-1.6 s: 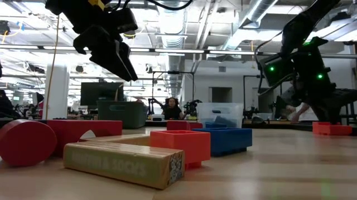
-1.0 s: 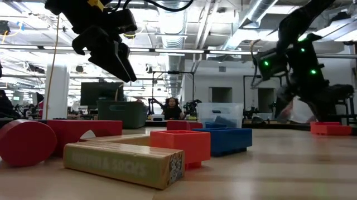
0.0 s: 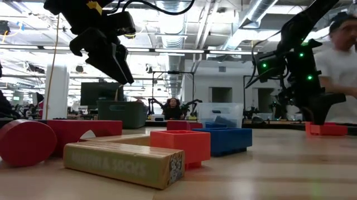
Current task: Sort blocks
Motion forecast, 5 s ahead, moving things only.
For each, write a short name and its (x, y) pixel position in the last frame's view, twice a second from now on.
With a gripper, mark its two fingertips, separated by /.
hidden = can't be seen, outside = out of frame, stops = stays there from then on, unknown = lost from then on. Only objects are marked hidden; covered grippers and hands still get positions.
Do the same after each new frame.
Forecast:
red plastic brick: (326, 129) (309, 121) (292, 112) (271, 102) (236, 87) (205, 78) (179, 80) (153, 82) (149, 82) stops
robot's left gripper: (133, 82)/(126, 83) (133, 82)/(126, 83) (133, 82)/(126, 83) (131, 83)/(125, 84) (131, 81)/(124, 81) (147, 75)/(143, 71) (145, 76)/(145, 73) (141, 82)/(142, 81) (143, 82)/(144, 81) (142, 84)/(142, 83) (142, 85)/(143, 84)
robot's right gripper: (322, 131)/(315, 127) (314, 126)/(313, 126) (291, 113)/(290, 113) (266, 102)/(266, 102) (234, 85)/(234, 85) (188, 70)/(188, 70) (155, 82)/(156, 83) (150, 76)/(150, 77) (148, 73)/(148, 73) stops

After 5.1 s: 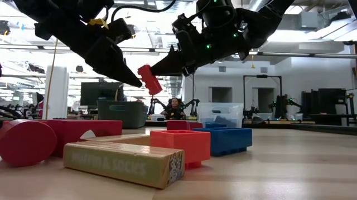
red plastic brick: (150, 79) (148, 75) (144, 66) (142, 63) (136, 62) (123, 64) (127, 87) (126, 97) hidden hidden hidden
robot's left gripper: (141, 86)/(141, 85) (148, 76)/(147, 77) (153, 71)/(148, 70) (154, 67)/(151, 67) (146, 70)/(144, 70) (128, 71)/(130, 71) (128, 93)/(131, 94) (124, 110)/(127, 111) (129, 87)/(130, 87) (99, 81)/(94, 78) (64, 91)/(57, 89)
robot's right gripper: (148, 71)/(148, 71) (146, 66)/(147, 66) (142, 55)/(142, 55) (140, 48)/(141, 49) (161, 58)/(162, 60) (189, 91)/(189, 92) (185, 79)/(185, 79) (190, 86)/(189, 86) (193, 91)/(192, 90) (196, 92)/(196, 92) (186, 85)/(188, 84)

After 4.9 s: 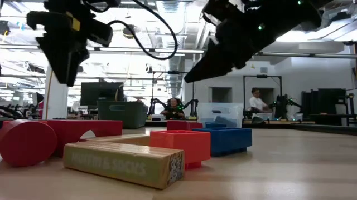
red plastic brick: hidden hidden hidden hidden hidden hidden hidden (61, 116) (89, 99) (110, 91) (116, 102)
robot's left gripper: (69, 87)/(62, 84) (61, 99)/(54, 99) (51, 98)/(45, 98) (40, 113)/(34, 116) (34, 129)/(26, 133) (36, 130)/(30, 132) (40, 130)/(35, 133) (67, 117)/(64, 118) (90, 104)/(90, 103) (119, 80)/(120, 79) (121, 98)/(123, 98)
robot's right gripper: (185, 80)/(188, 80) (186, 87)/(188, 85) (186, 88)/(188, 86) (187, 87)/(189, 85) (187, 87)/(189, 85) (188, 88)/(189, 86) (188, 89)/(190, 87) (188, 89)/(190, 87) (192, 94)/(193, 91) stops

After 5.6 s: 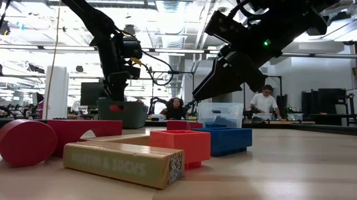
red wooden cylinder: (27, 143) (27, 143) (27, 143) (27, 143) (27, 143) (27, 143) (17, 143) (4, 144) (23, 140) (18, 112) (7, 36)
red wooden arch block: (83, 137) (83, 137) (83, 137) (83, 137) (83, 137) (83, 137) (83, 137) (83, 137) (90, 136) stops
robot's left gripper: (120, 108)/(122, 108) (120, 108)/(122, 108) (135, 97)/(136, 97) (152, 88)/(147, 86) (98, 77)/(74, 69) (70, 59)/(30, 51) (59, 78)/(1, 68) (37, 137)/outside (39, 153)/outside (31, 133)/outside outside
robot's right gripper: (195, 98)/(196, 95) (195, 98)/(196, 95) (195, 98)/(196, 95) (222, 104)/(221, 100) (226, 104)/(226, 100) (236, 104)/(236, 101) (237, 101)/(237, 98) (236, 100)/(236, 97) (235, 99)/(235, 96) (228, 88)/(229, 86) (222, 79)/(223, 78)

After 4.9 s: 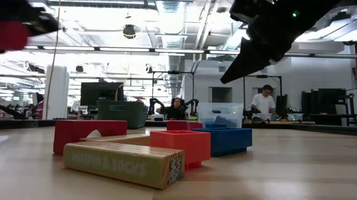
red wooden arch block: (90, 136) (90, 136) (90, 136) (90, 136) (90, 136) (76, 135) (64, 134) (60, 132) (56, 131) hidden hidden
robot's left gripper: outside outside outside (6, 89)/outside (115, 97)/(107, 83) (113, 122)/(108, 126) (82, 110)/(67, 119) (67, 102)/(54, 107) (65, 133)/(52, 142) (56, 128)/(47, 131) outside
robot's right gripper: (221, 80)/(223, 80) (222, 78)/(224, 77) (222, 78)/(224, 77) (222, 77)/(223, 76) (223, 77)/(224, 76) (226, 74)/(227, 73) (225, 71)/(226, 71) stops

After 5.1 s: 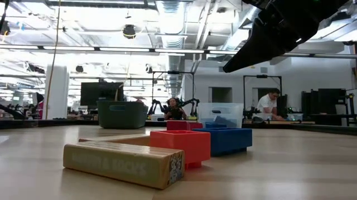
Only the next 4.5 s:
robot's left gripper: outside outside outside outside outside (129, 57)/(131, 46) (165, 90)/(174, 82) (178, 119)/(189, 112) (182, 115)/(189, 112) (174, 109)/(185, 104)
robot's right gripper: (225, 68)/(226, 68) (224, 65)/(225, 66) (224, 66)/(225, 66) (224, 66)/(225, 66) (224, 65)/(224, 66) (222, 66)/(223, 67) (240, 75)/(241, 74) stops

